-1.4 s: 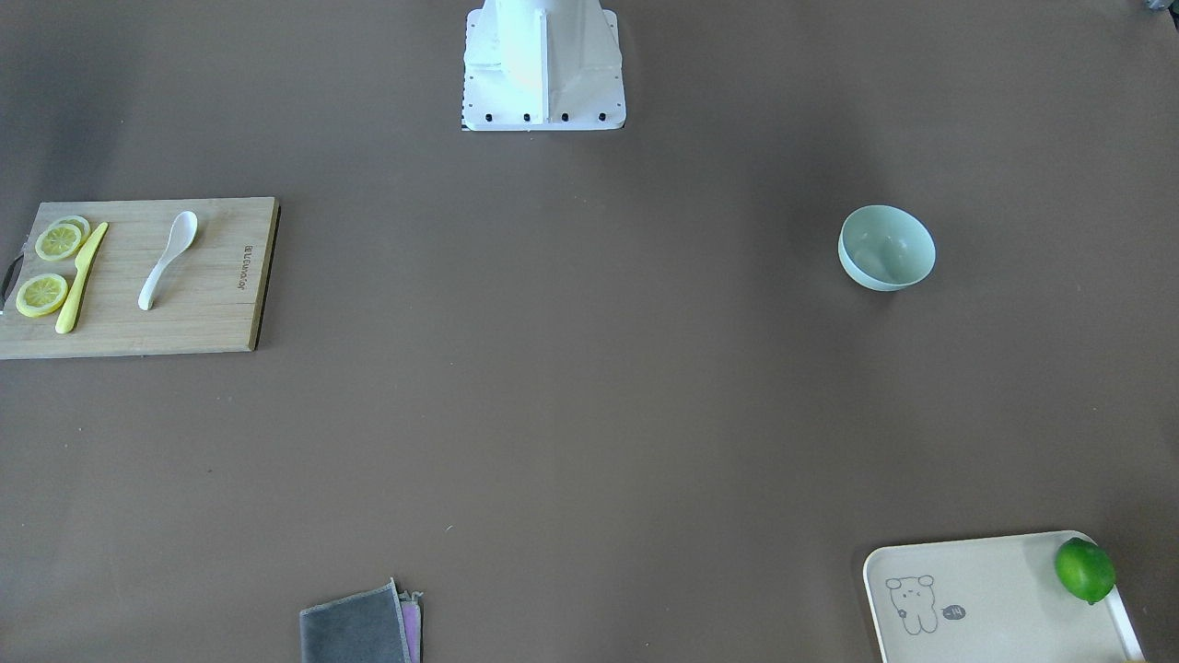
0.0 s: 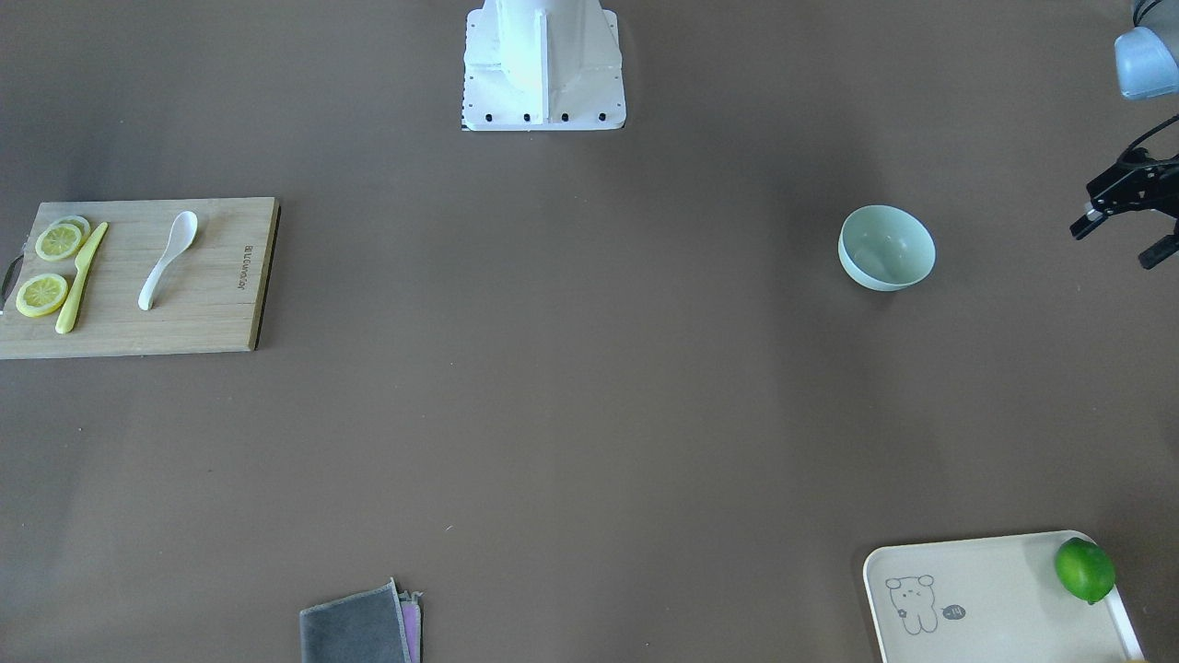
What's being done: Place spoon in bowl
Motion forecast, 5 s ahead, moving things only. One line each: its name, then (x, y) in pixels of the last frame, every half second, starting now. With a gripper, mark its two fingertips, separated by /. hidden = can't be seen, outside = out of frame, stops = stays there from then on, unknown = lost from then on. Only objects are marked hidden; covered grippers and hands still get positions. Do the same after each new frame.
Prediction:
pale green bowl: (886, 247) (886, 247) (884, 247) (881, 247) (766, 269) (647, 275) (540, 276) stops
robot's left gripper: (1100, 268)/(1038, 242) (989, 281)/(938, 257) (936, 278)/(895, 258) (900, 273)/(898, 272) (804, 297)/(801, 296) (633, 301)/(630, 299) (582, 297)/(576, 295) (646, 300)/(593, 281) (948, 314)/(883, 289) (1137, 322)/(1068, 293) (1146, 322)/(1076, 294)
robot's right gripper: (17, 264)/outside (90, 274)/(25, 270) (97, 274)/(32, 270) (98, 274)/(33, 270) (98, 274)/(33, 271) (98, 274)/(32, 271) (98, 275)/(33, 271) (100, 275)/(36, 271) (121, 267)/(60, 261) (164, 268)/(112, 258) (184, 272)/(137, 261)

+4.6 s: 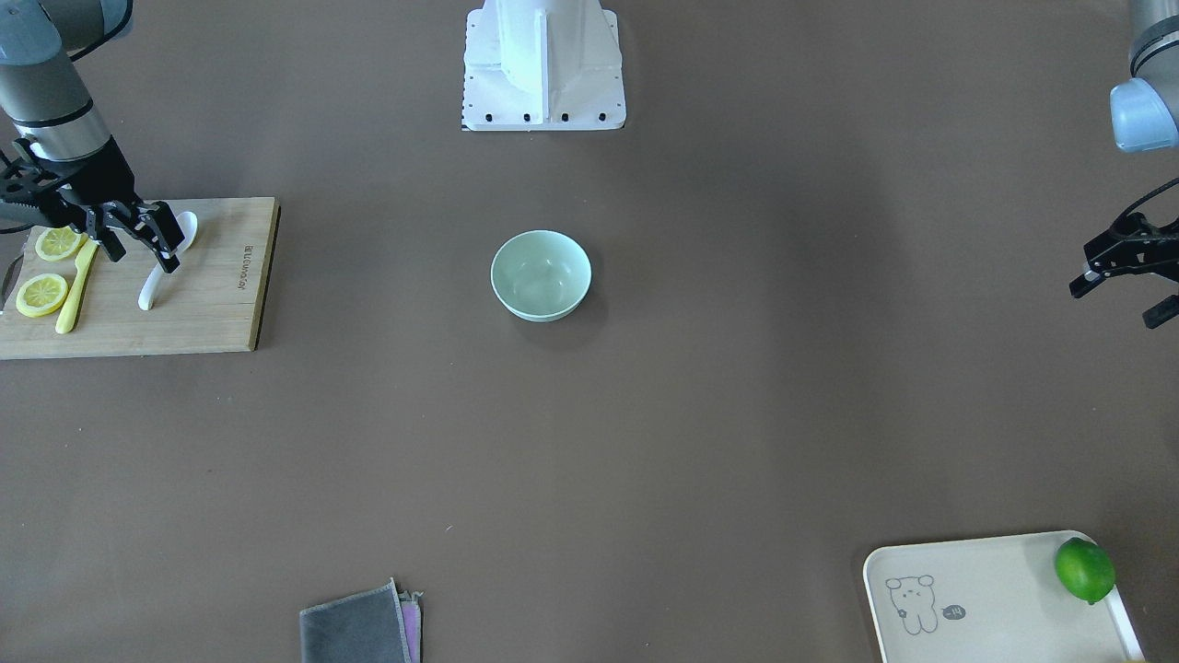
white spoon: (169, 256) (190, 255) (211, 255) (232, 254) (355, 254) (492, 266) (512, 275) (523, 284) stops
robot's left gripper: (1144, 322)/(1074, 294) (1146, 321)/(1076, 293) (1146, 319)/(1077, 291) (1145, 319)/(1076, 291) (1144, 319)/(1075, 292) (1143, 320)/(1074, 292) (1143, 320)/(1074, 293) (1144, 318)/(1075, 291) (1152, 309)/(1085, 286) (1174, 289)/(1109, 271) outside
robot's right gripper: (173, 269)/(123, 259) (186, 273)/(142, 261) (178, 272)/(168, 269) (228, 268)/(218, 265) (374, 269)/(364, 264) (495, 283)/(485, 276) (513, 287)/(493, 275) (521, 292)/(463, 264) (416, 312)/(343, 292) (238, 326)/(150, 320) (48, 312)/outside

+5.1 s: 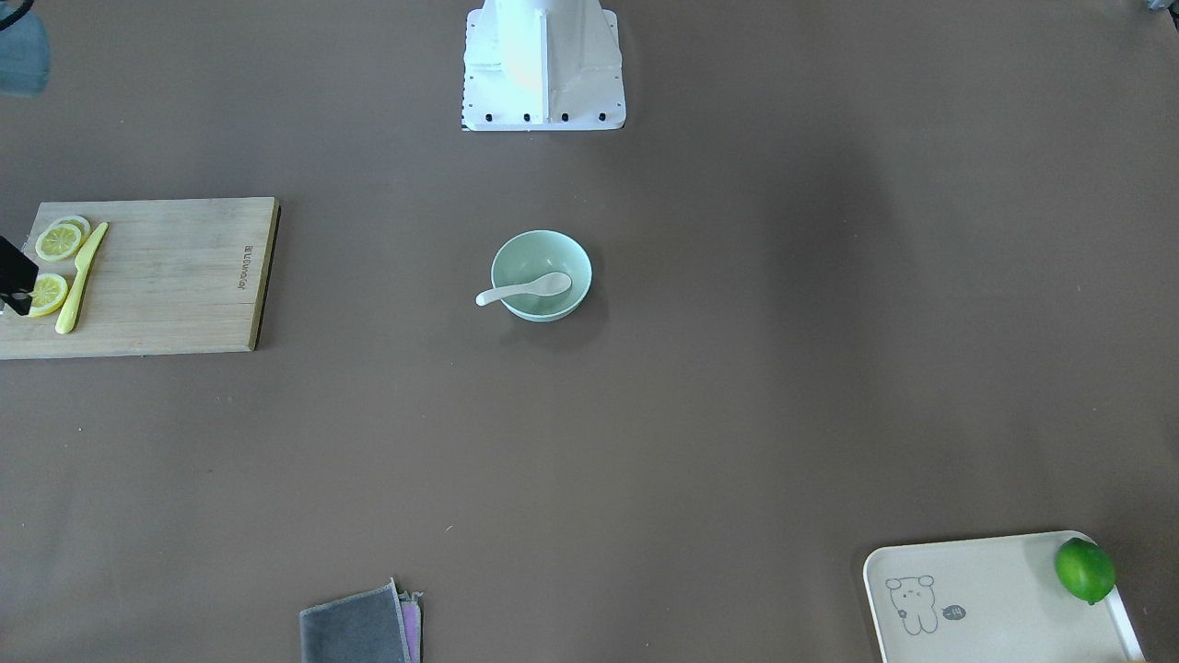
robot's right gripper: (27, 307)/outside outside outside outside outside outside stops

